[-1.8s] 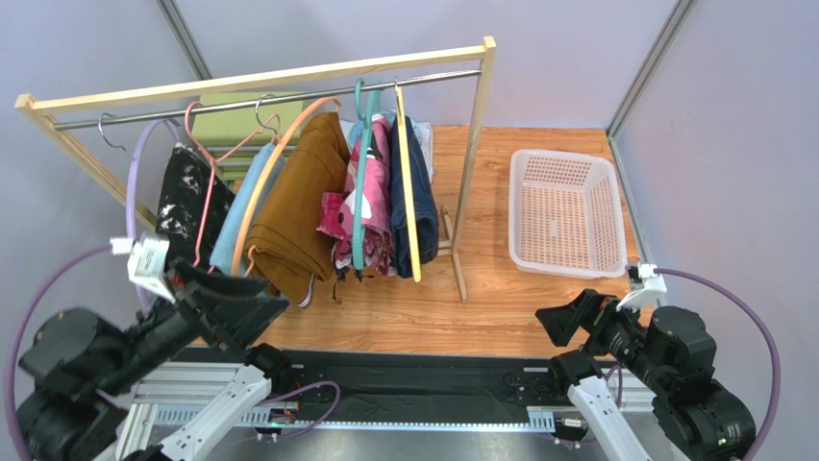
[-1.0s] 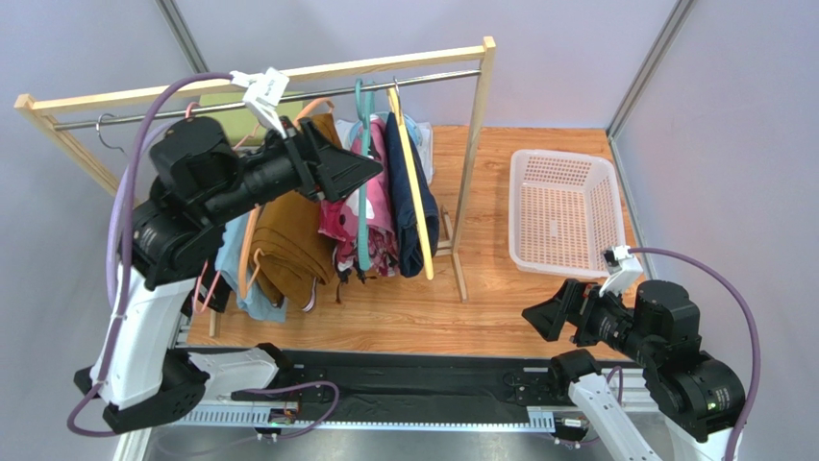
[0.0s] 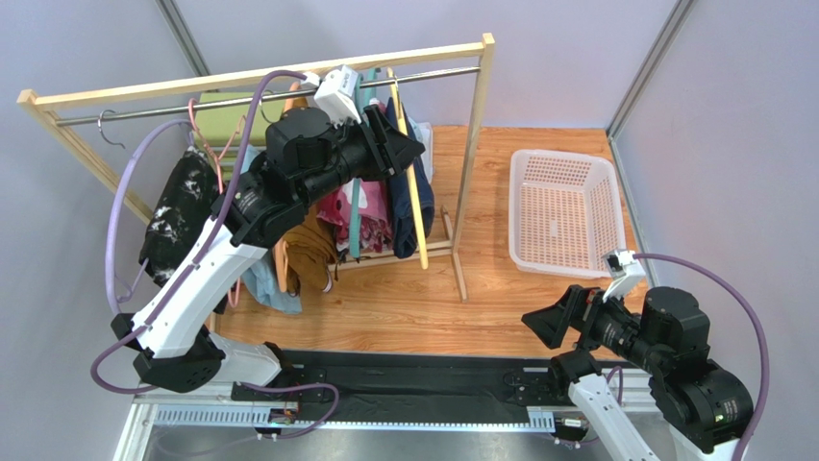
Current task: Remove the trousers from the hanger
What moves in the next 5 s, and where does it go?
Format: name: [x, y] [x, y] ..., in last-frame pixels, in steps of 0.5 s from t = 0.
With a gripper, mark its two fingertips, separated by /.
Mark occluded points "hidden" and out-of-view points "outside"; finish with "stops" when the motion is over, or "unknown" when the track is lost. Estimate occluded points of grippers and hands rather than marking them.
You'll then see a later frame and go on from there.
dark blue jeans: [409, 183] [420, 188] [418, 185] [417, 180] [414, 188] [389, 221] [368, 243] [359, 253] [351, 261] stops
yellow hanger: [408, 167] [403, 169] [398, 167] [395, 164] [389, 171] [361, 201] [338, 224] [330, 235] [324, 242] stops
pink camouflage trousers: [357, 186] [358, 191] [360, 187] [365, 180] [374, 191] [374, 209] [371, 210] [363, 210] [355, 212] stops
teal hanger: [360, 166] [362, 169] [359, 169] [357, 168] [353, 170] [345, 176] [339, 179] stops
robot's left gripper: [406, 147]/[425, 145] [420, 144]/[422, 144] [411, 149]/[413, 148] [415, 146]/[418, 147] [407, 155]/[410, 157] [362, 199]/[363, 199] [341, 205]/[342, 204] [335, 207]/[336, 205] [323, 210]/[323, 208] [322, 209]/[323, 207] [330, 206]/[331, 204]
robot's right gripper: [523, 312]/[553, 312] [523, 315]/[552, 314] [522, 316]/[552, 314] [519, 316]/[549, 316] [515, 314]/[545, 312] [506, 304]/[535, 301] [453, 304]/[484, 287] [373, 313]/[414, 279] [337, 313]/[380, 275] [331, 301]/[367, 274] [331, 293]/[366, 271]

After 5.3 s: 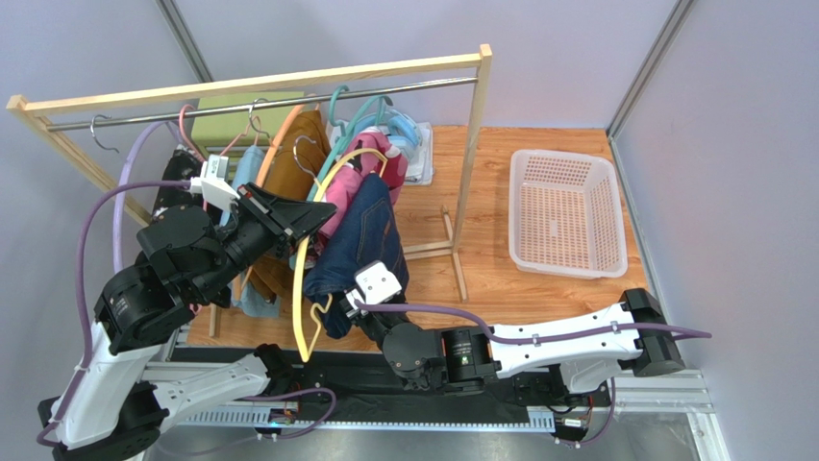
dark blue jeans: [358, 259] [363, 259] [364, 260] [366, 259] [365, 255] [367, 250] [375, 247] [383, 244] [392, 234] [407, 216] [473, 194]
yellow hanger: [330, 241] [333, 239] [335, 237] [337, 235] [337, 233] [338, 231] [346, 229] [355, 227] [355, 224] [347, 220] [341, 227]
robot's left gripper: [335, 206]/[336, 204] [341, 204]/[343, 201] [344, 203]/[345, 201] [346, 201]/[347, 199] [350, 199]/[352, 197] [350, 198]/[351, 196] [352, 197]/[353, 195] [359, 195]/[361, 193] [349, 191]/[350, 189] [346, 188]/[348, 186] [346, 202]/[347, 201]
robot's right gripper: [349, 280]/[367, 270] [361, 269]/[362, 268] [366, 263]/[367, 262] [370, 271]/[378, 268] [345, 270]/[373, 258] [358, 254]/[358, 254] [364, 247]/[364, 247] [394, 225]/[394, 225] [404, 216]/[404, 216] [439, 174]/[439, 173] [520, 152]/[520, 152]

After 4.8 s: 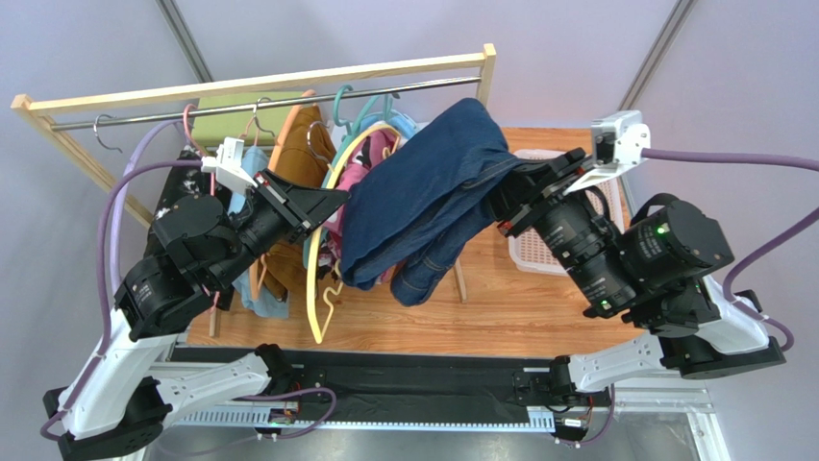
dark blue jeans: [429, 197] [528, 192] [532, 222] [560, 199] [569, 194] [573, 187] [599, 195] [570, 199] [552, 200] stops
yellow hanger: [344, 221] [337, 234] [338, 229] [333, 223] [343, 228] [345, 232] [341, 232] [337, 234] stops
robot's left gripper: [347, 192]/[348, 191] [344, 205]/[346, 204] [348, 205]/[349, 204] [344, 201]/[345, 200] [360, 205]/[362, 204] [369, 211]/[371, 210] [364, 213]/[366, 213] [360, 215]/[361, 215] [357, 214]/[359, 214] [356, 214]/[358, 213] [349, 217]/[351, 216]
robot's right gripper: [476, 157]/[476, 157] [554, 163]/[554, 163] [560, 184]/[560, 184] [594, 150]/[595, 150] [592, 152]/[593, 152] [599, 146]/[599, 146] [629, 151]/[629, 151] [564, 170]/[564, 170] [534, 165]/[545, 165] [554, 173]/[581, 180] [498, 270]/[527, 271]

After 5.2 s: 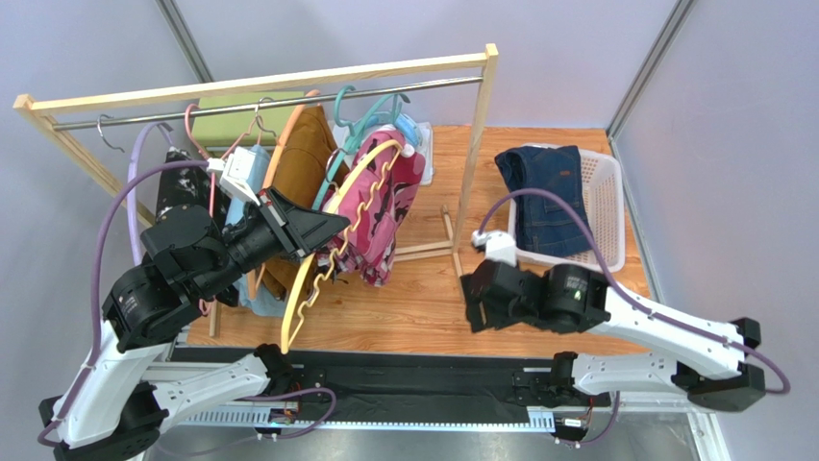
yellow hanger: [330, 236] [330, 234] [329, 233] [324, 233] [319, 236] [312, 239] [309, 242] [306, 242] [324, 250] [360, 268] [396, 286]
robot's left gripper: [349, 218]/[351, 217] [345, 219]/[346, 218] [341, 215]/[342, 215] [336, 221]/[337, 221] [327, 237]/[327, 237] [313, 245]/[312, 245] [314, 248]/[314, 249] [317, 245]/[316, 245] [319, 258]/[319, 259] [308, 280]/[293, 295] [307, 298]/[301, 319]
robot's right gripper: [466, 315]/[494, 309] [353, 366]/[379, 342] [319, 317]/[339, 297] [289, 312]/[307, 288] [270, 318]/[278, 298] [256, 338]/[261, 315] [255, 330]/[261, 313] [252, 308]/[261, 297] [258, 319]/[262, 315] [317, 360]/[317, 360] [363, 359]/[363, 359]

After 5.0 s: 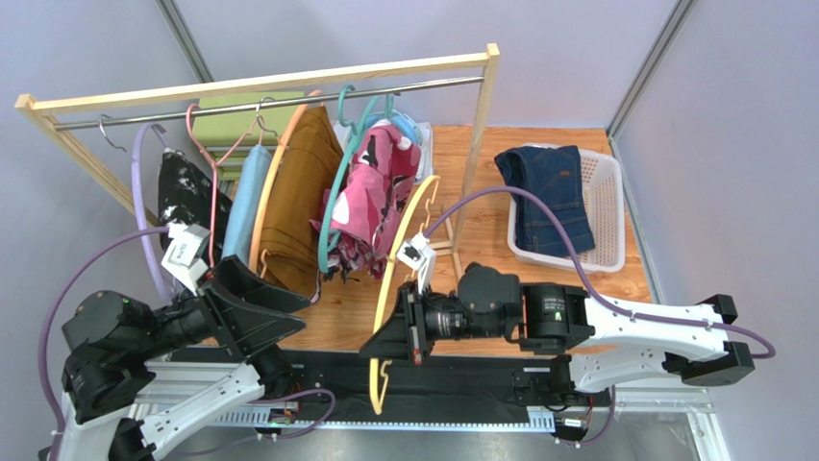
yellow hanger: [399, 287] [393, 229] [382, 182] [398, 158] [411, 150] [412, 170] [421, 177] [432, 169] [413, 176] [404, 171] [398, 171]
teal hanger: [346, 179] [346, 178] [346, 177] [346, 177] [346, 177] [347, 178] [347, 178] [348, 177] [346, 176] [339, 175] [329, 180]
robot's left gripper: [312, 298]/[307, 319] [335, 283]/[340, 302] [335, 240]/[347, 267] [337, 231]/[353, 258] [337, 228]/[352, 255] [324, 205]/[347, 222] [319, 176]/[352, 197] [344, 166]/[381, 185] [361, 164]/[368, 167] [353, 163]/[357, 165] [342, 167]/[346, 168]
robot's right gripper: [363, 350]/[363, 350] [355, 245]/[355, 245] [341, 216]/[341, 216] [354, 217]/[354, 217] [375, 194]/[375, 194] [384, 201]/[394, 204] [448, 239]/[466, 236] [484, 317]/[505, 311] [483, 303]/[509, 307] stops

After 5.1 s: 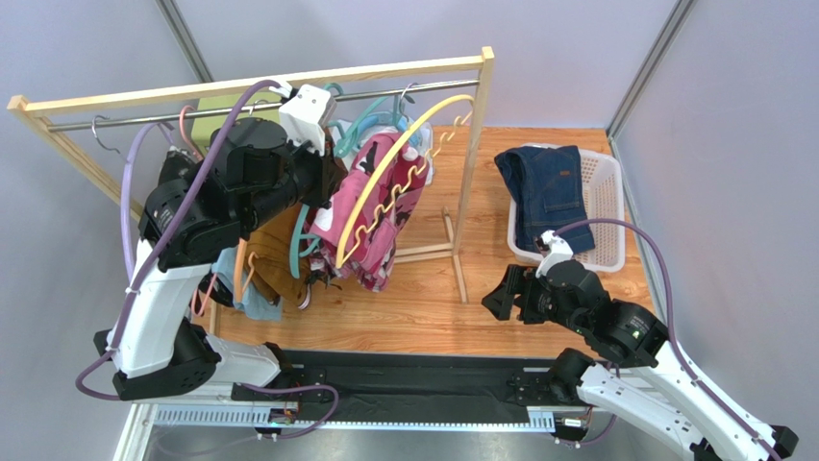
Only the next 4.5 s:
yellow hanger: [397, 171] [411, 185] [417, 175] [369, 205] [369, 280] [385, 327] stops
pink camouflage trousers: [371, 209] [367, 202] [381, 183] [355, 201] [344, 212] [341, 217] [330, 222] [317, 227] [306, 235] [307, 237]
teal hanger: [328, 181] [326, 189] [339, 179] [296, 195] [285, 205] [289, 209] [273, 212] [246, 216] [229, 222] [237, 226]
robot's left gripper: [342, 168]/[346, 170] [330, 179]/[334, 180] [345, 169]/[349, 171] [313, 196]/[317, 198] [291, 204]/[294, 206] [322, 210]/[326, 211] [275, 209]/[278, 210] [266, 213]/[268, 214] [249, 219]/[250, 219] [258, 216]/[259, 215]
robot's right gripper: [482, 299]/[510, 302] [481, 298]/[511, 301] [477, 297]/[508, 298] [472, 280]/[501, 269] [473, 266]/[500, 246] [437, 298]/[463, 286] [404, 300]/[429, 281] [376, 336]/[402, 307] [350, 316]/[378, 274] [303, 324]/[334, 277]

